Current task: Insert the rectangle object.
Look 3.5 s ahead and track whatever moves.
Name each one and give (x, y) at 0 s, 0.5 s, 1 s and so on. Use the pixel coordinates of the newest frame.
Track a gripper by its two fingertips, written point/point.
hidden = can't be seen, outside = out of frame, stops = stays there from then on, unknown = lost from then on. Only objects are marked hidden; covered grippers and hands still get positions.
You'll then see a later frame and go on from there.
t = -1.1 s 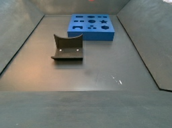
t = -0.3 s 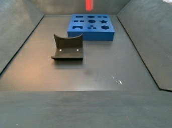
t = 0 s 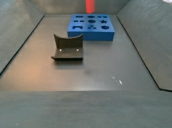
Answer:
red rectangular peg: (90, 6) (85, 7) (83, 7) (81, 7) (80, 8) (79, 8) (78, 9) (78, 10)
robot gripper: outside outside outside outside outside outside (76, 1)/(76, 0) (76, 5)/(77, 4)

